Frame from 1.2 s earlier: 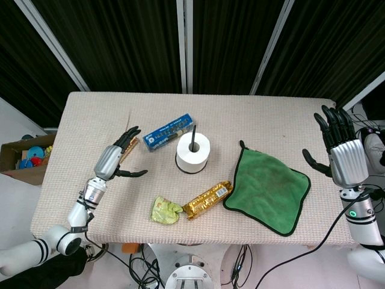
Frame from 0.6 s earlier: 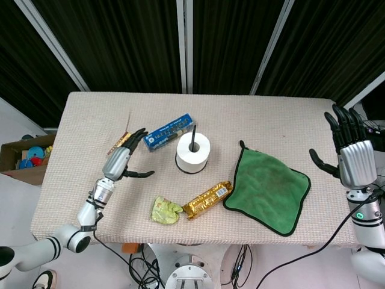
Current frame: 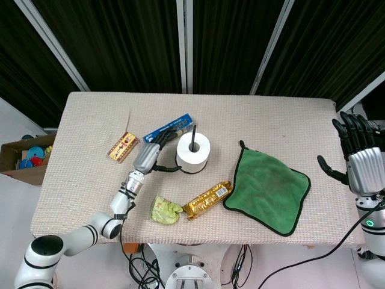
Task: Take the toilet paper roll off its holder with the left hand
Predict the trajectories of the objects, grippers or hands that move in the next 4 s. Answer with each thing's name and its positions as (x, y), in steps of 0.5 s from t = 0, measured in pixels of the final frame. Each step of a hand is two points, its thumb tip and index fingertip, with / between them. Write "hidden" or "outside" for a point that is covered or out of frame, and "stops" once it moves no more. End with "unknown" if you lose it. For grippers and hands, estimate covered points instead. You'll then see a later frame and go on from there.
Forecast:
white toilet paper roll: (192, 152) (192, 152) (192, 148) (190, 134) (178, 96) (114, 133) (119, 172) (120, 178) (120, 178)
black wire roll holder: (192, 154) (192, 154) (192, 152) (194, 150) (196, 148) stops
left robot hand: (182, 167)/(177, 132) (193, 166)/(189, 130) (193, 162)/(191, 125) (192, 151)/(188, 113) (183, 122)/(173, 67) (121, 156)/(108, 111) (121, 188)/(114, 153) (123, 193)/(114, 154) (75, 206)/(70, 167)
right robot hand: (319, 156)/(333, 119) (323, 156)/(338, 119) (326, 155)/(343, 117) (326, 155)/(344, 118) (323, 157)/(340, 120) (320, 160)/(336, 124) (315, 161)/(329, 126) (318, 161)/(332, 127) (340, 199)/(349, 166)

